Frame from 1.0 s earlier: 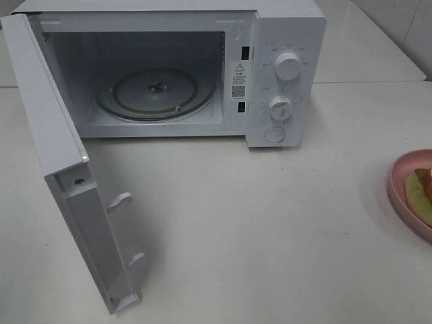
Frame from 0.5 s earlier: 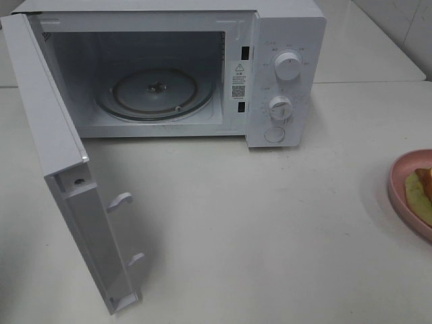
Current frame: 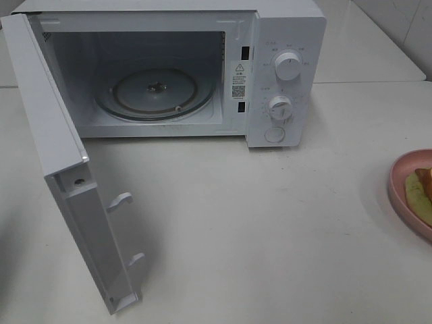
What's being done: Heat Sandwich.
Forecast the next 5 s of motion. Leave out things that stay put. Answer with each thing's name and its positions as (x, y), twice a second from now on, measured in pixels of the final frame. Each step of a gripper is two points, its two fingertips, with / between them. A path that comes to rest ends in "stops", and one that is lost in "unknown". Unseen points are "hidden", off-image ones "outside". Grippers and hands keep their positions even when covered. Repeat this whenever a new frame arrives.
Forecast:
white microwave door: (70, 159) (70, 159) (79, 153) (103, 139) (126, 121) (135, 103) (138, 91) (140, 84) stops
black robot gripper: outside outside outside outside (78, 89)/(92, 125) (127, 78)/(146, 108) (170, 67)/(194, 92) (203, 64)/(229, 88) (212, 66)/(238, 90) (213, 69)/(238, 93) (198, 81)/(223, 99)

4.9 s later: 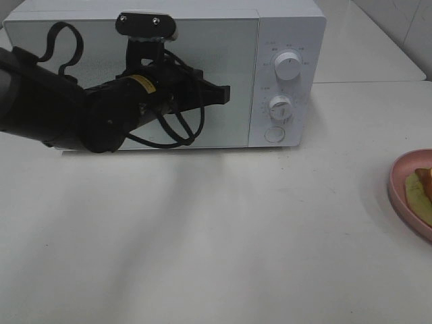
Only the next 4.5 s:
black robot gripper: (202, 76)/(228, 95) (183, 101)/(203, 115) (187, 151)/(196, 177) (104, 163)/(112, 204) outside outside outside outside outside outside

